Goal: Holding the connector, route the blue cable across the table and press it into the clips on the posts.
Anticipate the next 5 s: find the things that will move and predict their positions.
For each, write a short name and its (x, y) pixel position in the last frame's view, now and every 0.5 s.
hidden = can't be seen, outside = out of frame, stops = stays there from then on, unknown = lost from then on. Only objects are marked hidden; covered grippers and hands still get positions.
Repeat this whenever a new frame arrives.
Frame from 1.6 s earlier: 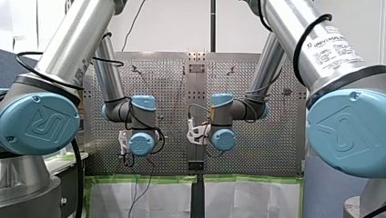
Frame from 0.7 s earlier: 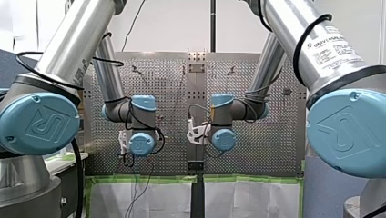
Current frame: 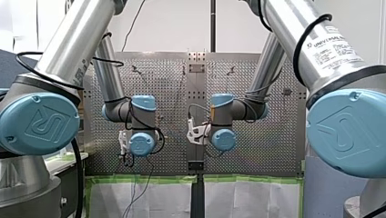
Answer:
blue cable with connector: (151, 167) (151, 167) (151, 167) (151, 167) (151, 167) (151, 167) (151, 167) (151, 170) (150, 170) (149, 169) (142, 165)
robot's left gripper: (157, 132) (157, 132) (157, 132) (157, 132) (157, 132) (157, 132) (156, 134) (156, 137) (156, 137) (156, 137) (145, 132)
robot's right gripper: (206, 130) (206, 130) (206, 130) (206, 130) (206, 130) (206, 130) (206, 132) (206, 138) (206, 138) (206, 138) (203, 125)

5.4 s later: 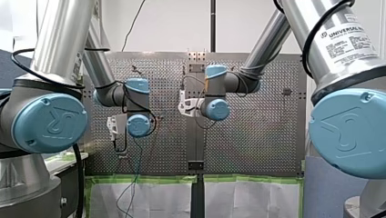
blue cable with connector: (141, 158) (132, 150) (125, 142) (124, 135) (121, 130) (118, 125) (117, 125) (115, 125) (115, 126) (116, 128) (119, 127)
robot's left gripper: (142, 116) (137, 100) (133, 81) (131, 75) (127, 71) (127, 62) (126, 66) (124, 64) (124, 67) (123, 73) (122, 76)
robot's right gripper: (194, 105) (185, 104) (177, 95) (172, 86) (171, 72) (166, 65) (163, 69) (162, 72) (165, 71) (165, 70) (169, 70)

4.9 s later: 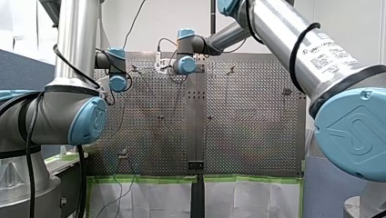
blue cable with connector: (119, 128) (121, 125) (124, 123) (125, 122) (125, 122) (125, 122) (124, 123) (124, 123) (114, 127) stops
robot's left gripper: (123, 76) (122, 74) (125, 78) (130, 68) (136, 66) (142, 64) (146, 70) (147, 69) (146, 77) (146, 92) (145, 105)
robot's right gripper: (168, 70) (169, 71) (169, 71) (170, 71) (171, 72) (171, 72) (171, 72) (171, 72) (171, 75) (173, 88) (174, 106)

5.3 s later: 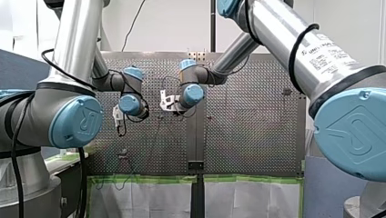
blue cable with connector: (115, 129) (115, 129) (114, 129) (114, 129) (115, 130) (115, 130) (119, 129) (122, 127) (124, 124) (125, 120) (126, 119)
robot's left gripper: (146, 112) (148, 119) (149, 119) (148, 118) (146, 115) (146, 118) (148, 117) (153, 113) (162, 113) (169, 114) (173, 116)
robot's right gripper: (175, 111) (178, 118) (182, 116) (186, 115) (191, 114) (190, 114) (190, 115) stops

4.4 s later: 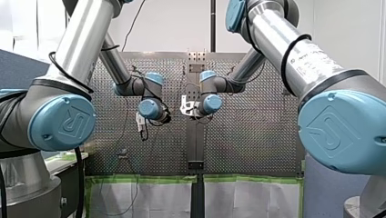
blue cable with connector: (125, 120) (126, 119) (126, 118) (127, 117) (129, 115) (131, 113) (134, 112) (138, 110) (142, 108) (144, 108) (145, 108)
robot's left gripper: (169, 116) (173, 114) (172, 116) (170, 116) (170, 108) (170, 96) (168, 79) (170, 66) (172, 67) (174, 71) (174, 76)
robot's right gripper: (193, 116) (193, 116) (194, 116) (194, 116) (195, 103) (196, 87) (199, 66) (200, 59) (201, 67) (205, 65) (211, 69)

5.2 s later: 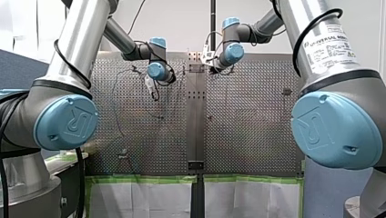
robot's left gripper: (174, 76) (172, 77) (177, 74) (178, 64) (187, 55) (196, 60) (197, 67) (194, 68) (195, 77) stops

